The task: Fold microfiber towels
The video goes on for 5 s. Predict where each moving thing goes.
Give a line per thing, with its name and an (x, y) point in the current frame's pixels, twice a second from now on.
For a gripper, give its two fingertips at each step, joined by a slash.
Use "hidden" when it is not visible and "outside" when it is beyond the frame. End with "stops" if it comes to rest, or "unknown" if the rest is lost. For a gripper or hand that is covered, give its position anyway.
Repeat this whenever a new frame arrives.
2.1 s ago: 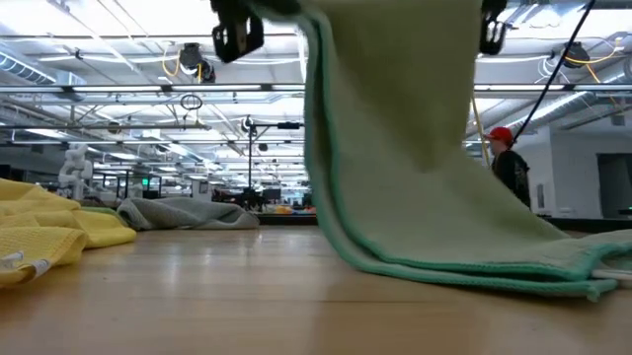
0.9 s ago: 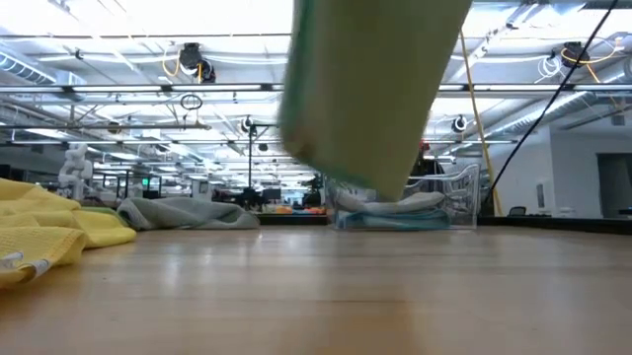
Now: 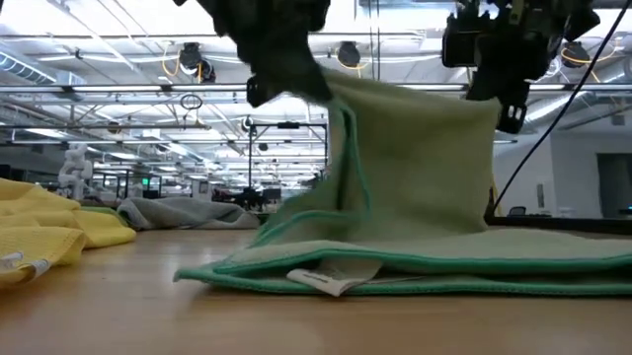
green microfiber towel: (410, 202) (377, 194) (351, 203) (346, 205) (357, 205) (366, 206) (371, 212) (374, 217) (383, 234) (390, 252) (390, 252)
robot's left gripper: (327, 97)/(328, 97) (270, 98)/(270, 97) (270, 126)/(270, 125) (264, 123)/(264, 123) (273, 138)/(273, 137) (277, 114)/(276, 113) (263, 184)/(262, 184) (263, 195)/(261, 188) (216, 130)/(214, 58) (281, 145)/(298, 127) (251, 202)/(275, 180)
robot's right gripper: (470, 104)/(470, 105) (421, 70)/(421, 70) (403, 126)/(403, 126) (409, 141)/(409, 141) (442, 162)/(442, 162) (483, 157)/(483, 157) (496, 175)/(496, 176) (544, 175)/(540, 199) (613, 91)/(604, 135) (490, 131)/(490, 162) (476, 170)/(481, 194)

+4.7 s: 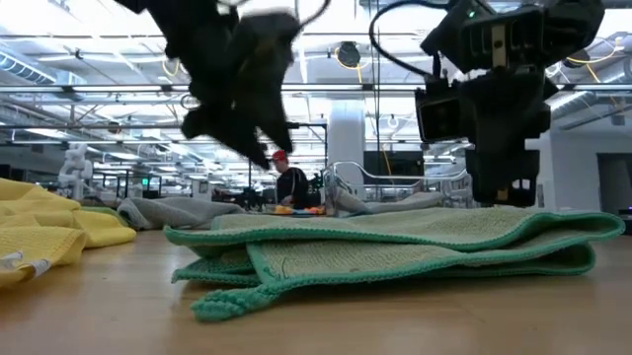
robot's left gripper: (270, 168)/(290, 152) (249, 214)/(266, 194) (232, 239)/(239, 224) (180, 240)/(186, 218) (248, 195)/(257, 168) (261, 194)/(268, 175) (263, 193)/(278, 175) (238, 206)/(260, 182) (230, 235)/(248, 202) (240, 248)/(251, 225) (228, 251)/(229, 231)
robot's right gripper: (485, 155)/(488, 182) (456, 164)/(466, 195) (420, 144)/(443, 181) (418, 150)/(445, 185) (405, 148)/(432, 181) (421, 152)/(444, 185) (425, 149)/(446, 188) (398, 127)/(414, 171) (419, 173)/(443, 221) (408, 191)/(429, 231) (406, 207)/(418, 241)

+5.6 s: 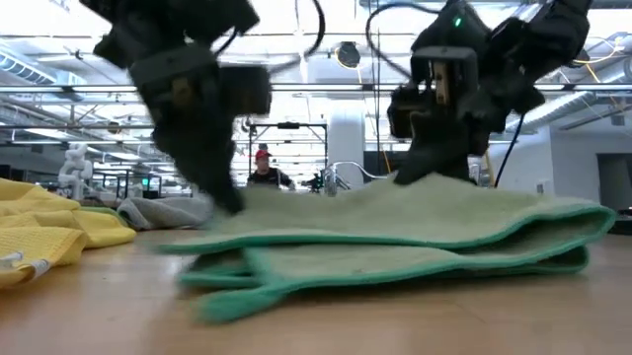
green microfiber towel: (390, 241) (373, 200) (375, 194) (387, 210) (397, 227) (397, 228) (395, 230) (395, 231) (395, 227) (368, 211) (365, 153)
robot's left gripper: (237, 216)/(237, 215) (294, 147)/(294, 146) (281, 147)/(281, 147) (301, 153)/(301, 149) (301, 92)/(298, 40) (346, 195)/(351, 188) (358, 126)/(362, 116) (308, 232)/(330, 191) (323, 250)/(335, 213) (324, 199)/(324, 197) (326, 127)/(326, 126)
robot's right gripper: (400, 184)/(401, 185) (404, 143)/(404, 144) (439, 157)/(438, 157) (475, 161)/(472, 165) (561, 123)/(530, 165) (418, 76)/(413, 98) (443, 229)/(443, 230) (469, 125)/(470, 128) (493, 158)/(494, 160) (479, 138)/(488, 171) (411, 55)/(400, 108)

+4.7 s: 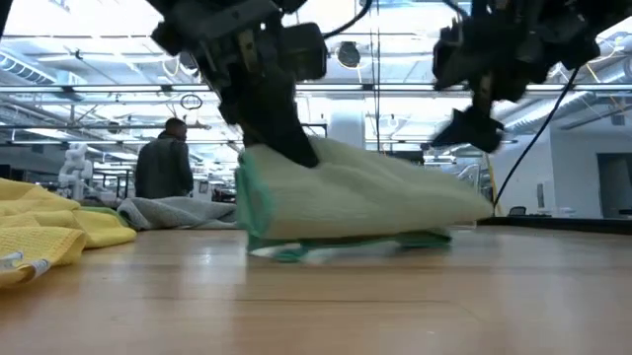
green microfiber towel: (351, 202) (375, 120) (378, 107) (380, 94) (381, 117) (382, 140) (383, 163) (386, 176) (389, 184) stops
robot's left gripper: (314, 170)/(313, 168) (336, 91)/(335, 90) (344, 48)/(344, 47) (333, 75)/(332, 74) (356, 69)/(356, 68) (354, 101)/(355, 101) (358, 151)/(358, 150) (358, 164)/(360, 163) (345, 142)/(353, 141) (316, 81)/(323, 76) (272, 63)/(276, 60)
robot's right gripper: (434, 89)/(434, 141) (417, 30)/(396, 87) (423, 29)/(393, 84) (419, 67)/(407, 94) (415, 71)/(414, 75) (395, 111)/(395, 112) (399, 159)/(399, 160) (404, 179)/(405, 181) (406, 171)/(415, 178) (390, 127)/(401, 136) (373, 162)/(373, 162)

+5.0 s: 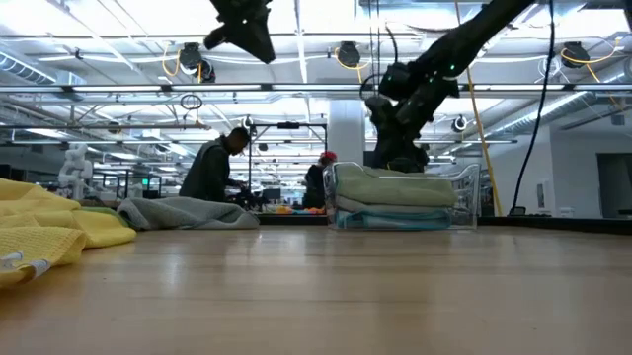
green microfiber towel: (391, 186) (396, 196) (396, 196) (396, 196) (396, 196) (392, 196) (382, 196) (377, 195) (377, 195) (377, 195) (385, 196)
clear plastic bin: (402, 197) (398, 198) (398, 198) (398, 198) (398, 198) (394, 198) (383, 198) (378, 198) (378, 198) (378, 198) (387, 198)
folded blue towel: (393, 219) (397, 220) (397, 220) (397, 220) (397, 220) (393, 220) (384, 220) (379, 220) (379, 220) (379, 220) (386, 221)
folded light gray towel: (390, 206) (391, 210) (391, 210) (391, 210) (391, 210) (387, 210) (377, 209) (372, 210) (372, 210) (372, 210) (380, 210)
robot's left gripper: (272, 63)/(276, 60) (269, 53)/(270, 53) (253, 54)/(254, 53) (233, 70)/(234, 70) (209, 61)/(210, 60) (209, 59)/(210, 58) (210, 59)/(211, 58) (210, 59)/(211, 58) (215, 64)/(216, 63) stops
robot's right gripper: (373, 162)/(373, 162) (370, 198)/(370, 198) (384, 146)/(384, 146) (453, 136)/(454, 136) (463, 168)/(463, 168) (465, 152)/(465, 152) (466, 166)/(466, 166) (450, 169)/(450, 169) (432, 162)/(448, 168) (440, 172)/(447, 175) (454, 171)/(456, 172)

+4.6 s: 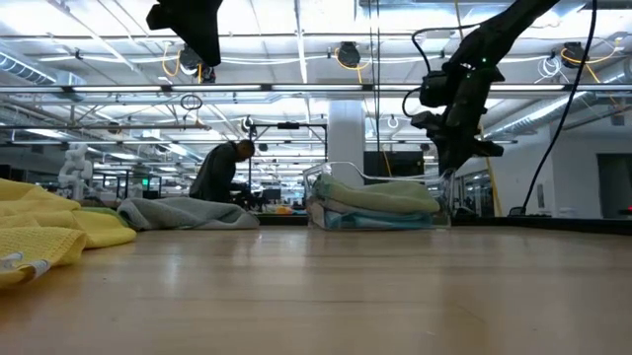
green microfiber towel: (377, 195) (387, 196) (397, 196) stops
clear plastic bin: (378, 198) (389, 198) (400, 197) stops
gray microfiber towel: (186, 214) (186, 214) (186, 214) (186, 214) (186, 214) (186, 214) (186, 214) (187, 214) (194, 212) (210, 185) (235, 121)
folded blue towel: (379, 220) (388, 221) (396, 222) stops
folded light gray towel: (372, 210) (382, 211) (391, 211) stops
robot's left gripper: (215, 67)/(218, 65) (216, 67)/(218, 65) (216, 67)/(218, 65) (212, 63)/(214, 61) (212, 70)/(214, 69) (182, 124)/(196, 120) (123, 191)/(143, 192) (155, 204)/(157, 204) (152, 225)/(165, 224) (206, 153)/(206, 153) outside
robot's right gripper: (443, 173)/(446, 174) (461, 169)/(462, 169) (470, 158)/(478, 159) (475, 164)/(484, 166) (469, 142)/(489, 148) (458, 70)/(473, 89) (459, 58)/(470, 78) (457, 54)/(466, 75) (444, 15)/(452, 41) outside outside

